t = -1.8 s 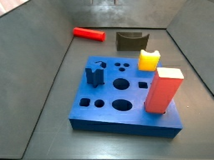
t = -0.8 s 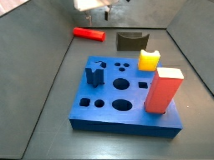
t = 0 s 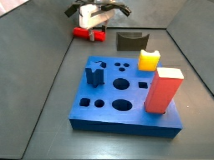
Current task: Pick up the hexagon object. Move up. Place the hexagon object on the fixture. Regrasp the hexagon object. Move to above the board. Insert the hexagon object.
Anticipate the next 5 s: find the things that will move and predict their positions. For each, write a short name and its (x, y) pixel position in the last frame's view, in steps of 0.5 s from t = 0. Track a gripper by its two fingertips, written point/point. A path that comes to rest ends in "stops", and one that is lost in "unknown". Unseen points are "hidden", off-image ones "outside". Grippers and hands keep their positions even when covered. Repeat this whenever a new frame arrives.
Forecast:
red hexagonal peg: (89, 34) (91, 34) (90, 34) (90, 32) (90, 27) (89, 18) (89, 8) (88, 0) (97, 2) (107, 4) (116, 4)
gripper: (104, 34)/(94, 41) (101, 38)/(96, 41) (99, 38)/(95, 41) (100, 38)/(96, 41) (100, 31)/(96, 34) (100, 23)/(96, 26) (100, 13)/(95, 15) (100, 1)/(95, 3) (107, 5)/(100, 7) (119, 11)/(109, 13) (130, 14)/(119, 15)

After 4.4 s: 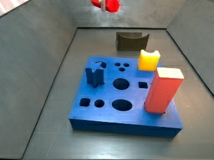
red hexagonal peg: (105, 4) (114, 4) (124, 4) (134, 5) (134, 8) (133, 12) (133, 18) (132, 29) (132, 31) stops
gripper: (116, 10)/(107, 12) (128, 14)/(117, 15) (137, 8)/(126, 9) (143, 7)/(132, 8) (143, 7)/(132, 7) (144, 6)/(132, 6) (142, 18)/(131, 18) (140, 31)/(130, 31) (147, 28)/(125, 28) (151, 13)/(127, 14) outside

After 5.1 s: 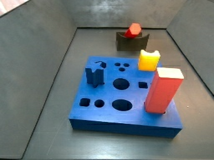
red hexagonal peg: (132, 33) (132, 33) (132, 33) (132, 33) (132, 33) (132, 33) (132, 33) (132, 33) (132, 33) (132, 32) (135, 28)
gripper: outside outside outside outside outside outside outside (151, 1)/outside (148, 17)/(126, 17) (146, 29)/(125, 30) (141, 29)/(132, 29)

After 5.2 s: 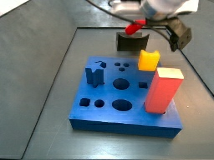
red hexagonal peg: (136, 26) (138, 14) (137, 3) (133, 0) hidden hidden (106, 1) (106, 3) (105, 5) (103, 12) (94, 25)
gripper: (143, 24)/(132, 24) (145, 12)/(134, 12) outside outside outside outside outside outside outside outside (104, 14)/(89, 11)

